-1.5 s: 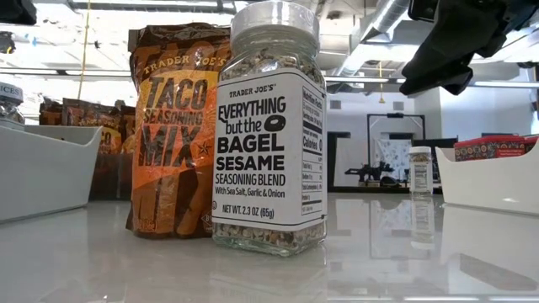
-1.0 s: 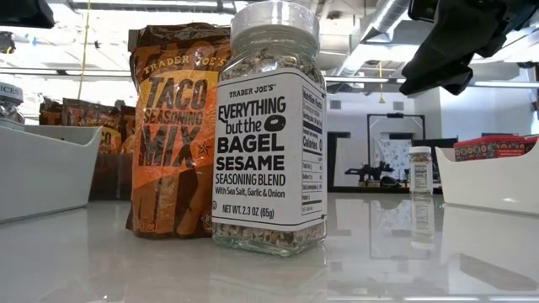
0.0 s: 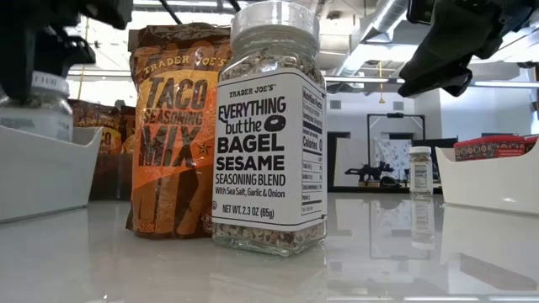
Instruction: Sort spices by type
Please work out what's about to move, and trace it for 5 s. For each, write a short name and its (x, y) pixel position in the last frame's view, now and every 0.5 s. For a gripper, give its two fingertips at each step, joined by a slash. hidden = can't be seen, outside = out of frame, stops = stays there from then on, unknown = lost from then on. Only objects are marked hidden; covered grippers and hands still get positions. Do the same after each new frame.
robot's left gripper: (63, 108)/(42, 98) (71, 121)/(42, 110) (81, 101)/(63, 85) (56, 62)/(46, 25) outside outside outside outside outside outside outside

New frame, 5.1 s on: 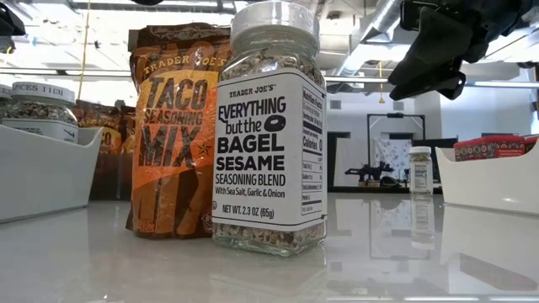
robot's left gripper: outside outside outside (4, 47)/outside (35, 5)/outside (95, 48)/outside (118, 40)/(91, 3) (120, 42)/(96, 14) (123, 41)/(107, 12) (126, 39)/(117, 11) (126, 40)/(117, 11)
robot's right gripper: (388, 84)/(389, 98) (388, 84)/(389, 98) (388, 84)/(389, 98) (386, 79)/(388, 95) (352, 66)/(358, 83) (347, 52)/(364, 71) (391, 97)/(421, 104) (405, 113)/(438, 115) (403, 140)/(434, 138) (407, 154)/(437, 153) (409, 167)/(435, 167)

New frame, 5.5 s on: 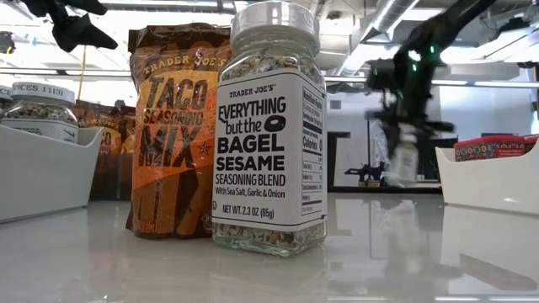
glass seasoning jar with white lid: (403, 157) (346, 109) hidden hidden hidden hidden hidden hidden hidden hidden hidden
robot's left gripper: (125, 40)/(117, 11) (126, 39)/(117, 12) (127, 44)/(119, 16) (134, 67)/(129, 45) (159, 69)/(157, 45) (207, 64)/(209, 36) (271, 69)/(259, 51) (276, 116)/(251, 106) (276, 149)/(250, 145) (268, 156)/(252, 154) (229, 80)/(223, 72)
robot's right gripper: (390, 158)/(407, 161) (301, 77)/(315, 88) (249, 109)/(265, 116) (235, 135)/(257, 139) (244, 96)/(261, 105) (330, 77)/(334, 89) (410, 81)/(405, 107) (430, 82)/(419, 110) (419, 84)/(414, 110) (414, 84)/(412, 109) (418, 84)/(410, 108)

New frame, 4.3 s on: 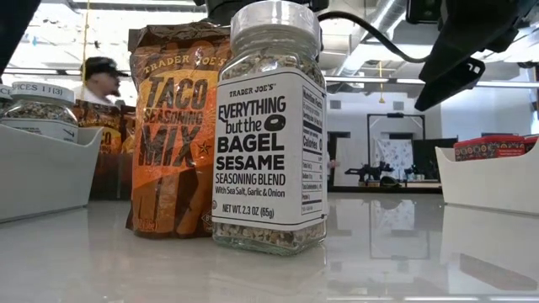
glass seasoning jar with white lid: hidden hidden hidden (75, 18) (18, 64) (6, 116) (8, 137) stops
robot's left gripper: (274, 157)/(252, 154) (246, 120)/(233, 114) (199, 38)/(195, 26) outside (53, 80)/(37, 68) (33, 129)/(1, 128) (51, 138)/(22, 134) (66, 138)/(29, 132) (84, 99)/(53, 82) (150, 58)/(141, 24) (213, 24)/outside
robot's right gripper: (417, 83)/(414, 109) (416, 84)/(411, 108) (422, 84)/(412, 108) (421, 83)/(411, 107) (408, 62)/(400, 94) (397, 51)/(393, 88) (385, 56)/(387, 92) (385, 56)/(387, 92) (386, 58)/(387, 93) (387, 58)/(387, 92) (399, 58)/(394, 93)

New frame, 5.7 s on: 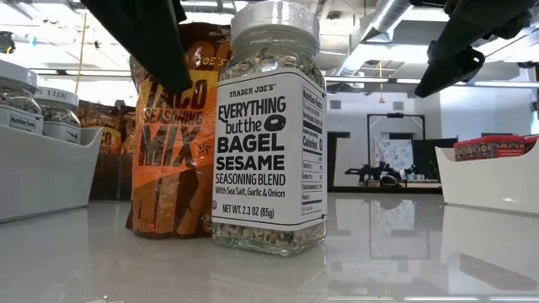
orange taco seasoning packet: (180, 132) (189, 74) (147, 70) (129, 111) (125, 130) (123, 140) (122, 147) stops
robot's left gripper: (216, 115)/(200, 93) (220, 43)/(220, 43) (175, 23)/(175, 23) (144, 89)/(144, 89) (143, 127)/(143, 127) (144, 129)/(144, 126) (159, 115)/(161, 104) (217, 41)/(219, 25) (300, 54)/(312, 31) (320, 64)/(334, 36) (315, 71)/(336, 27)
robot's right gripper: (431, 61)/(415, 96) (428, 63)/(412, 96) (412, 72)/(402, 100) (391, 81)/(391, 106) (389, 88)/(391, 111) (395, 91)/(395, 113) (395, 91)/(395, 113) (403, 95)/(400, 116) (421, 94)/(413, 115) (435, 88)/(423, 113) (434, 88)/(423, 113)

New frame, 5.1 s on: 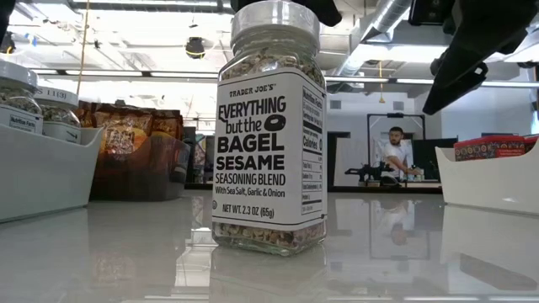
glass seasoning jar with white lid: (270, 131) (270, 131) (270, 131) (267, 125) (239, 81) (212, 36) (194, 7) hidden hidden hidden hidden
robot's left gripper: (314, 71)/(338, 26) (309, 41)/outside (323, 9)/outside (336, 71)/(306, 8) (317, 116)/(277, 86) (286, 90)/(268, 65) (163, 10)/outside outside outside outside outside
robot's right gripper: (434, 88)/(423, 113) (518, 120)/(492, 134) (521, 107)/(493, 128) (516, 100)/(491, 125) (510, 99)/(488, 125) (504, 100)/(484, 124) (495, 103)/(477, 124) (489, 104)/(472, 124) (441, 100)/(442, 123) (412, 97)/(422, 122) (407, 98)/(419, 122)

